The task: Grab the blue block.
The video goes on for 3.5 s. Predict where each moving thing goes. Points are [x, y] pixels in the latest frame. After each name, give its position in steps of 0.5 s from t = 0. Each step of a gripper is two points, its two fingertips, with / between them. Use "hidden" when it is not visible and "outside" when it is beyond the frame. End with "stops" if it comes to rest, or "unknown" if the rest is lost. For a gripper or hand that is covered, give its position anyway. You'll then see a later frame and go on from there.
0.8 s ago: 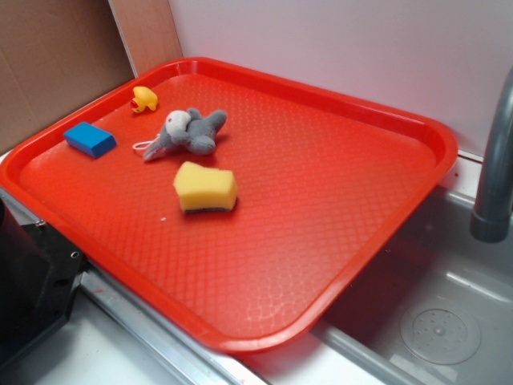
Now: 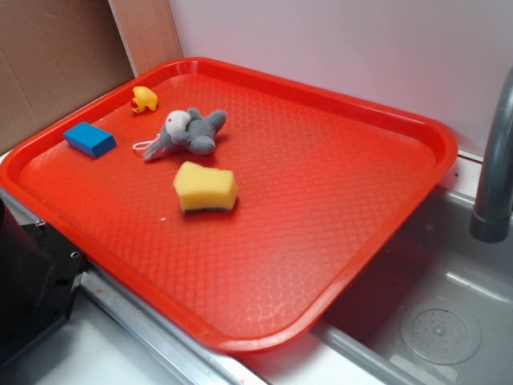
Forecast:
blue block: [90, 139] [90, 139] [92, 138] [97, 135] [102, 132] [110, 128] [112, 107] [110, 71]
robot's right gripper: outside outside/[68, 12] [24, 92]/[85, 62] [61, 131]/[112, 107] [81, 146]/[127, 124] [93, 143]/[126, 126] [95, 121]/[134, 111] [113, 79]/[157, 72]

